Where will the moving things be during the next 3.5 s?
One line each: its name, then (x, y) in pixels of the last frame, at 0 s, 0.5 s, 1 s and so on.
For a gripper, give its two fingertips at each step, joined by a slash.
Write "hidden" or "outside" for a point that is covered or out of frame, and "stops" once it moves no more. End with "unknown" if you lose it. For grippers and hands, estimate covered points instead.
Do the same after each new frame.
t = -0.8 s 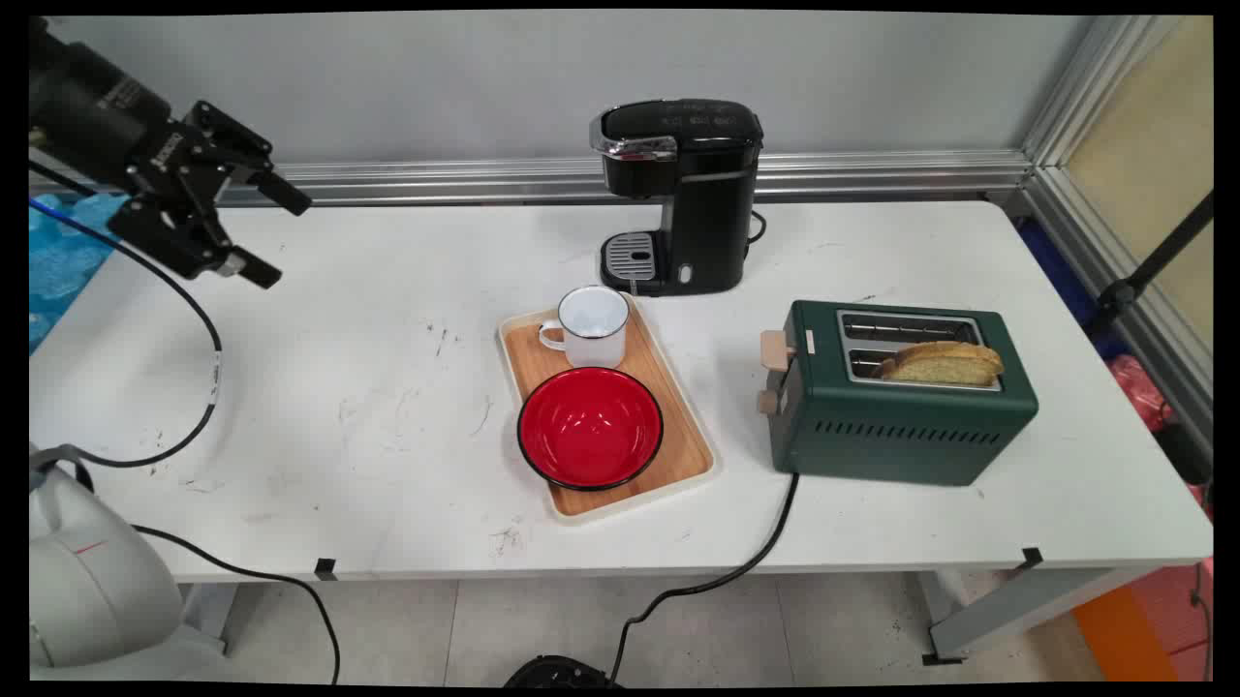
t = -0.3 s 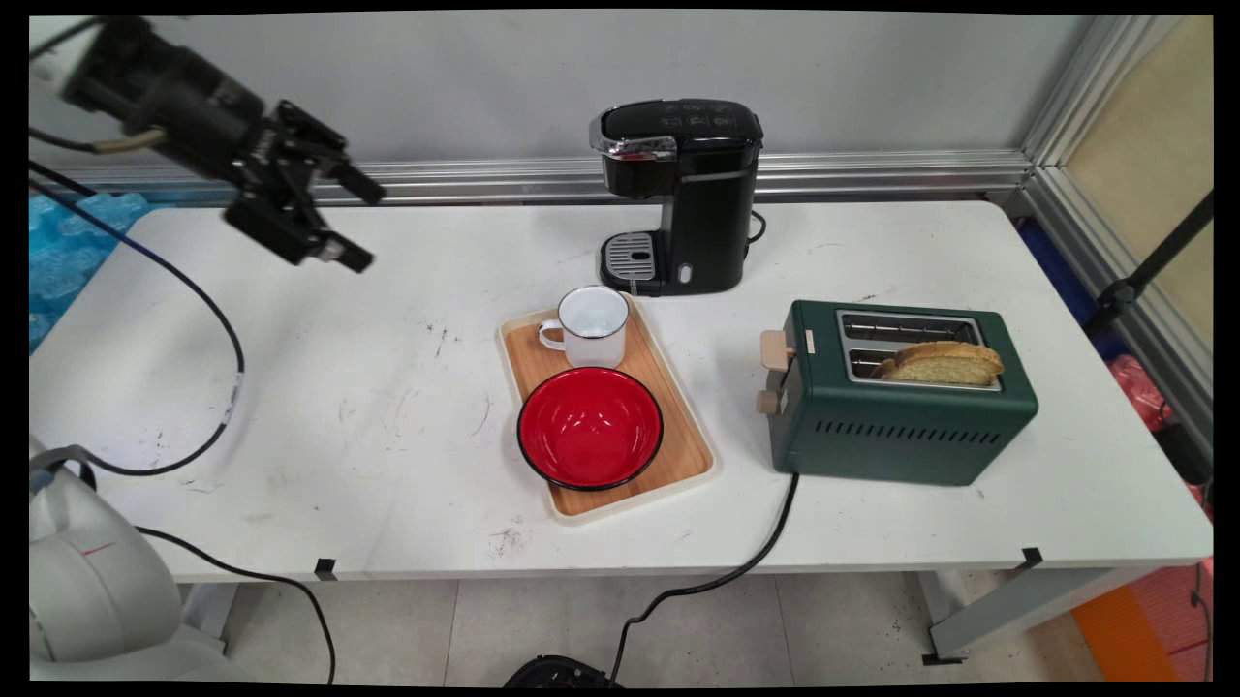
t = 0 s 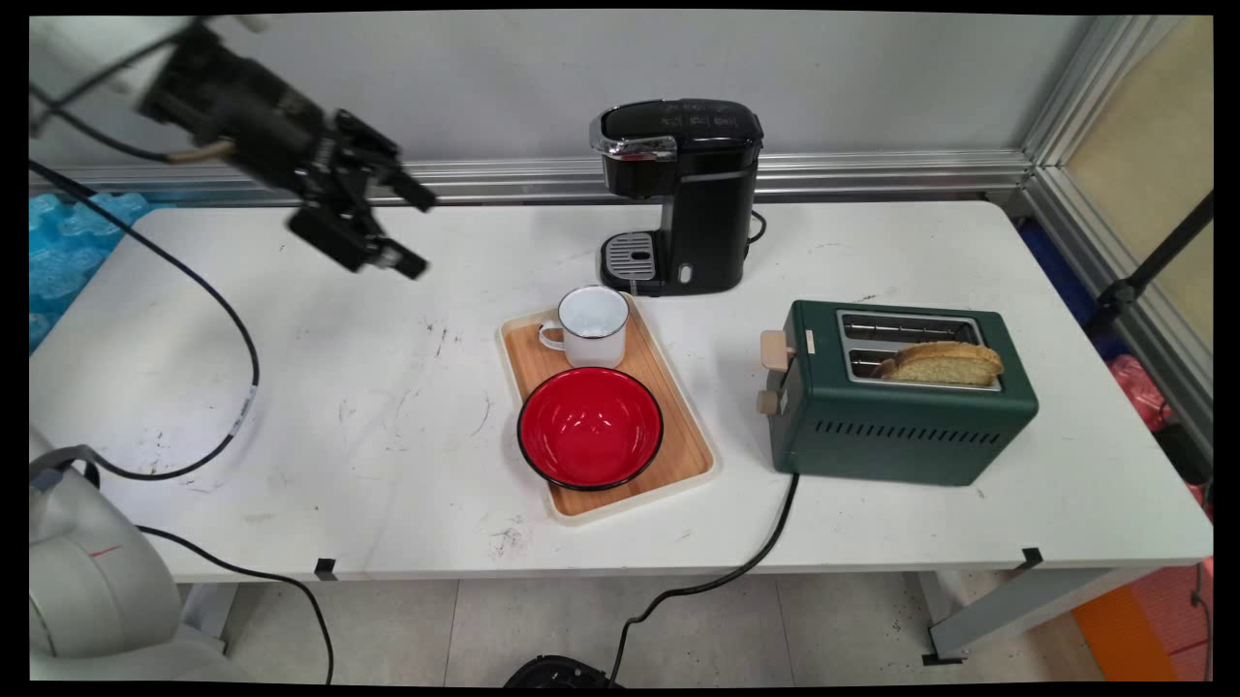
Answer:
beige toaster lever: (773, 350) (773, 350) (773, 350) (773, 350) (773, 350) (773, 350) (773, 366) (768, 377)
black robot gripper: (420, 269)/(430, 201) (553, 292)/(561, 220) (656, 309)/(661, 241) (740, 325)/(742, 275) (768, 325)/(771, 307) (784, 339)/(786, 330) (789, 356)/(790, 347) (779, 371)/(781, 359)

